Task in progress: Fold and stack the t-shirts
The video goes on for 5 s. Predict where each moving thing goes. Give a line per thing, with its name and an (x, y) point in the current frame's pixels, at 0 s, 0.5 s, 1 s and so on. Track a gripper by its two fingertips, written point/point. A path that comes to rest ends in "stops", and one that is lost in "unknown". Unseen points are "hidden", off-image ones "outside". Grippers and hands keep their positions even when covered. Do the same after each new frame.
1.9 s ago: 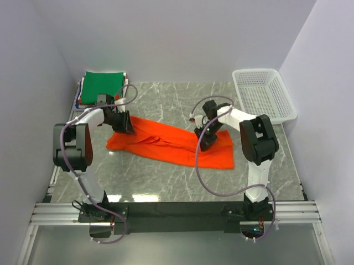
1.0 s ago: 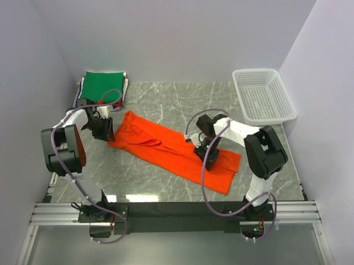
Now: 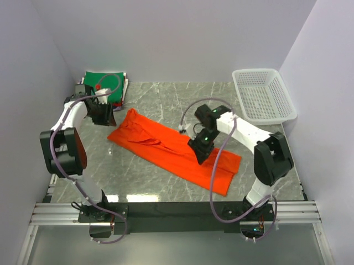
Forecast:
orange t-shirt: (174, 152) (174, 152) (176, 144) (182, 139) (179, 141) (176, 147) (175, 142) (172, 133) (169, 132) stops
robot's left gripper: (110, 125)/(117, 125) (130, 133)/(134, 133) (141, 118)/(143, 118) (158, 102)/(162, 104) (141, 89)/(146, 90) (159, 113)/(163, 114) (165, 119)/(168, 119) (160, 104)/(166, 105) (150, 95)/(158, 96) (132, 125)/(138, 130) (147, 174)/(146, 184)
robot's right gripper: (200, 164)/(201, 162) (210, 149)/(212, 148) (213, 149)/(215, 148) (207, 151)/(208, 150) (197, 168)/(197, 168) (178, 174)/(179, 173) (193, 152)/(194, 151) (192, 152)/(194, 152) (187, 169)/(187, 169) (178, 178)/(179, 177) (194, 181)/(194, 173)

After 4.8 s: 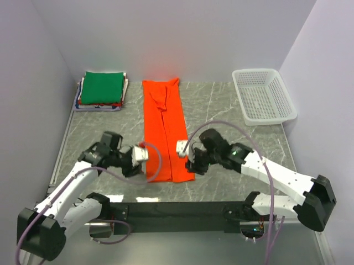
orange t-shirt: (166, 132) (166, 132) (166, 132) (166, 132) (166, 132) (165, 126) (165, 121) (164, 117) stops
robot's left gripper: (142, 162)/(144, 172) (151, 174)/(149, 185) (153, 176)/(150, 184) (152, 180)/(152, 180) (152, 181)/(152, 181) (149, 157)/(149, 157) (148, 136)/(148, 136) (147, 120)/(147, 120) (145, 112)/(145, 118) (143, 107)/(145, 111) (148, 118)/(152, 118)
robot's right gripper: (188, 171)/(188, 164) (193, 180)/(191, 172) (191, 179)/(189, 174) (191, 178)/(191, 178) (191, 179)/(191, 179) (190, 155)/(190, 155) (184, 130)/(184, 130) (181, 117)/(181, 117) (181, 112)/(180, 106) (180, 98)/(181, 96) (175, 119)/(177, 116)

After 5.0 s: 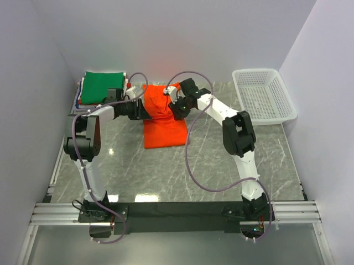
orange t-shirt: (164, 116) (164, 116) (164, 116) (164, 116) (164, 116) (164, 116) (164, 116) (164, 116) (164, 118) (165, 127) (165, 128)
robot's left gripper: (148, 118)/(152, 118) (149, 121)/(153, 120) (149, 124)/(153, 123) (147, 125)/(150, 124) (147, 119)/(150, 118) (149, 113)/(152, 112) (148, 113)/(152, 112) (155, 119)/(158, 117) (156, 113)/(158, 111) (142, 112)/(146, 115) (142, 145)/(144, 151)
robot's right gripper: (175, 119)/(177, 116) (173, 114)/(178, 108) (170, 118)/(173, 111) (172, 113)/(172, 113) (176, 112)/(176, 112) (175, 112)/(176, 110) (170, 135)/(170, 134) (169, 142)/(169, 142) (168, 146)/(168, 146) (175, 161)/(176, 161) (185, 160)/(185, 160)

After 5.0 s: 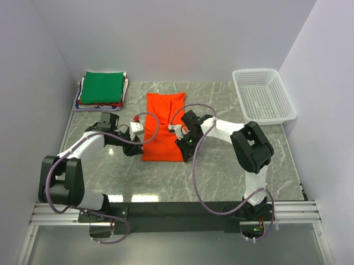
orange t-shirt: (165, 128) (165, 128) (165, 128) (165, 128) (166, 128) (166, 137) (166, 150) (167, 151) (167, 151) (168, 154) (164, 169)
robot's left gripper: (143, 146)/(144, 152) (143, 154)/(144, 163) (146, 157)/(145, 165) (146, 157)/(145, 164) (147, 160)/(147, 160) (147, 160)/(147, 160) (145, 181)/(145, 181) (144, 162)/(144, 162) (147, 137)/(147, 137) (146, 147)/(146, 147) (143, 147)/(144, 149)
robot's right gripper: (185, 161)/(185, 160) (191, 162)/(194, 157) (188, 162)/(188, 155) (186, 163)/(185, 157) (184, 158)/(184, 158) (189, 160)/(189, 160) (193, 180)/(193, 180) (192, 158)/(192, 158) (184, 138)/(184, 138) (184, 146)/(184, 146) (184, 160)/(184, 157)

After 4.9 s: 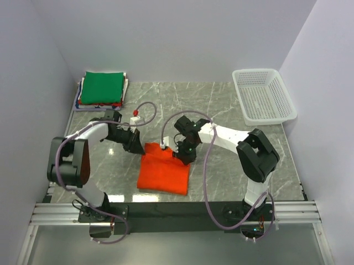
orange t-shirt: (164, 169) (164, 169) (164, 169) (164, 169) (164, 169) (164, 166) (164, 163) (166, 161) stops
robot's left gripper: (144, 152)/(145, 153) (148, 135)/(149, 142) (165, 153)/(162, 162) (166, 159)/(165, 164) (165, 160)/(165, 161) (165, 154)/(165, 154) (167, 142)/(167, 142) (168, 140)/(168, 142) (160, 127)/(161, 133) (152, 131)/(155, 135) (148, 132)/(152, 134)
robot's right gripper: (185, 164)/(185, 163) (171, 138)/(172, 136) (166, 147)/(168, 146) (166, 150)/(168, 150) (166, 152)/(167, 151) (166, 153)/(166, 153) (166, 154)/(166, 154) (172, 144)/(174, 144) (189, 133)/(193, 132) (187, 145)/(193, 147) (179, 136)/(183, 137)

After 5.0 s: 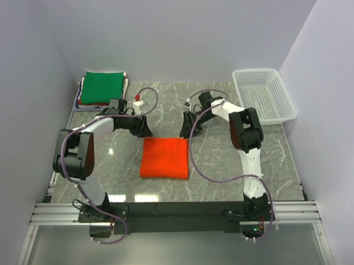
orange t-shirt: (165, 158) (165, 158) (165, 158) (165, 157) (167, 153) (169, 149) stops
robot's left gripper: (149, 133)/(153, 135) (146, 132)/(150, 134) (147, 137)/(150, 139) (149, 138)/(149, 138) (149, 136)/(149, 136) (144, 127)/(149, 128) (124, 92)/(139, 99) (150, 133)/(156, 130) (162, 137)/(166, 128) (154, 133)/(158, 125) (161, 146)/(165, 137)
robot's right gripper: (180, 137)/(183, 138) (182, 139)/(186, 139) (184, 141)/(186, 141) (186, 137)/(186, 137) (190, 139)/(190, 139) (186, 130)/(191, 128) (185, 105)/(196, 98) (173, 129)/(181, 131) (169, 132)/(175, 138) (173, 132)/(179, 138) (171, 143)/(176, 151)

